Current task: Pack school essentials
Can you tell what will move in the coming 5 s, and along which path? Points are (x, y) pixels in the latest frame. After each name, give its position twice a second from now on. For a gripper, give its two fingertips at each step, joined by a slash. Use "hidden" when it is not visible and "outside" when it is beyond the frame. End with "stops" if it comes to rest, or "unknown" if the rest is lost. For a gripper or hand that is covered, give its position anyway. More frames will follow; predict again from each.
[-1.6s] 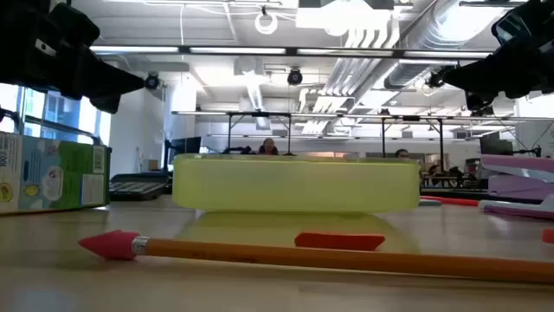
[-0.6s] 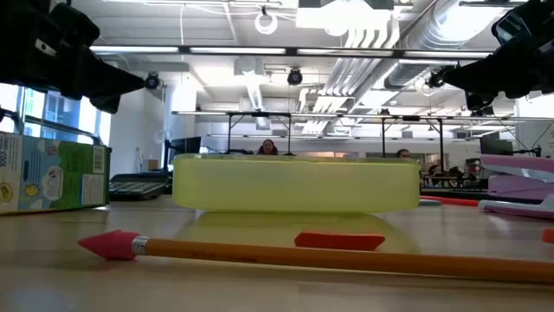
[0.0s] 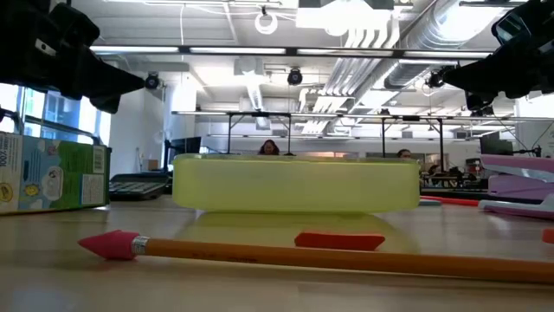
robot's left gripper: (145, 87)/(145, 87) (145, 87)/(145, 87) (145, 87)/(145, 87) (145, 87)/(145, 87) (141, 84)/(140, 83) (146, 89)/(134, 80) (152, 24)/(148, 16) (195, 33)/(199, 33) (236, 72)/(239, 75) (263, 108)/(267, 110) (267, 149)/(269, 153)

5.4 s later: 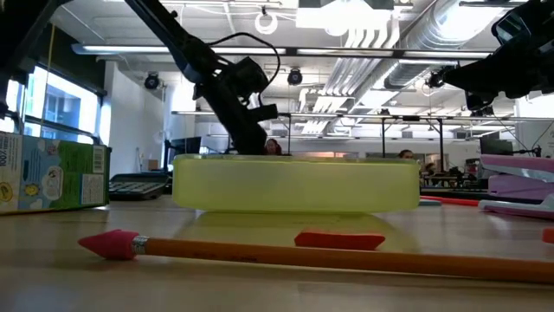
robot's left gripper: (265, 162)/(267, 165) (260, 173)/(262, 177) (257, 187)/(259, 191) (257, 190)/(259, 193) (257, 192)/(257, 192) (257, 192)/(258, 193) (256, 193)/(256, 193) (259, 187)/(259, 187) (261, 175)/(261, 176) (253, 164)/(257, 165) (255, 166)/(258, 167)

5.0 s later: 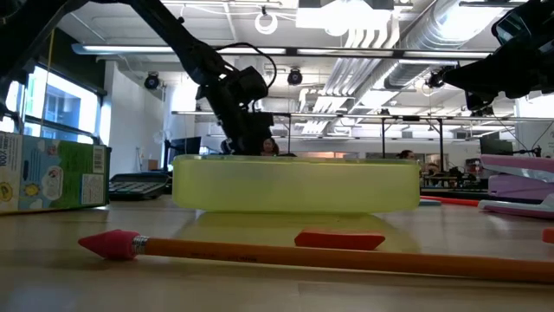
green-handled scissors: hidden hidden hidden hidden hidden (284, 138) (286, 101) (271, 98) (263, 130) hidden hidden
robot's left gripper: (255, 166)/(258, 167) (254, 180)/(258, 181) (252, 189)/(255, 191) (253, 191)/(253, 191) (254, 185)/(254, 185) (258, 156)/(258, 156) (253, 106)/(253, 106) (238, 102)/(238, 101) (228, 145)/(228, 145) (231, 174)/(231, 174) (235, 174)/(235, 176)

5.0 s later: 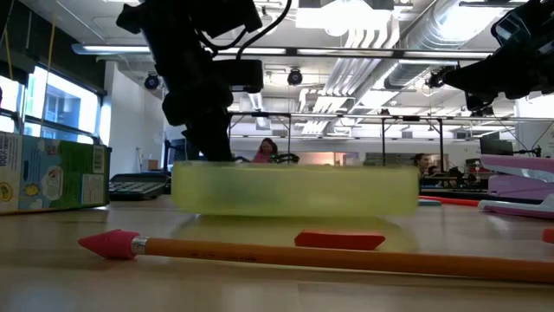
robot's left gripper: (235, 174)/(235, 176) (241, 147)/(242, 149) (245, 76)/(246, 73) (250, 71)/(251, 68) (257, 56)/(258, 53) (261, 41)/(262, 38) (260, 42)/(261, 39) (259, 52)/(261, 49) (261, 49)/(263, 46) (262, 40)/(264, 37) (262, 40)/(265, 37)
robot's right gripper: (443, 81)/(443, 81) (443, 81)/(443, 81) (443, 80)/(443, 80) (443, 81)/(443, 81) (443, 81)/(443, 81) (440, 72)/(440, 72) (431, 47)/(431, 47) (458, 40)/(459, 40) (471, 21)/(478, 24) (447, 16)/(454, 17) (415, 47)/(422, 46)

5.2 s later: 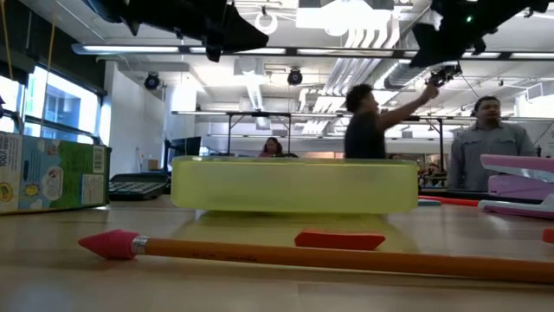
red scissors: (445, 200) (445, 200) (445, 200) (445, 200) (445, 200) (445, 200) (447, 200) (449, 200) (449, 195) (433, 168) (381, 139)
robot's left gripper: (262, 41)/(264, 38) (262, 44)/(264, 41) (262, 44)/(264, 41) (261, 45)/(264, 42) (261, 45)/(264, 42) (261, 45)/(264, 42) (261, 46)/(263, 43) (261, 46)/(263, 44) (261, 47)/(263, 44) (261, 47)/(263, 44) (259, 55)/(261, 53)
robot's right gripper: (410, 67)/(417, 67) (414, 129)/(421, 130) (415, 166)/(422, 167) (426, 189)/(434, 189) (424, 193)/(437, 192) (424, 195)/(437, 193) (426, 203)/(439, 200) (430, 203)/(433, 203) (435, 199)/(437, 199) (416, 159)/(417, 159) (355, 93)/(356, 95)

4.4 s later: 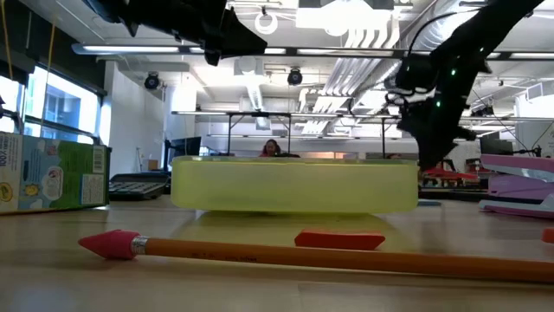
red scissors: (443, 173) (391, 144) (339, 116) (308, 125) (298, 172) (303, 205) stops
robot's left gripper: (261, 47)/(263, 44) (260, 52)/(262, 49) (254, 70)/(256, 67) (247, 84)/(249, 81) (244, 88)/(246, 85) (244, 88)/(246, 85) (252, 68)/(253, 63) (243, 0)/outside outside (227, 20)/(217, 9) (210, 88)/(189, 81)
robot's right gripper: (423, 170)/(424, 170) (367, 103)/(368, 104) (323, 91)/(323, 93) (301, 120)/(301, 122) (293, 158)/(293, 160) (294, 154)/(294, 160) (310, 124)/(310, 128) (323, 98)/(324, 104) (340, 95)/(340, 101) (351, 106)/(351, 110) (356, 110)/(357, 115)

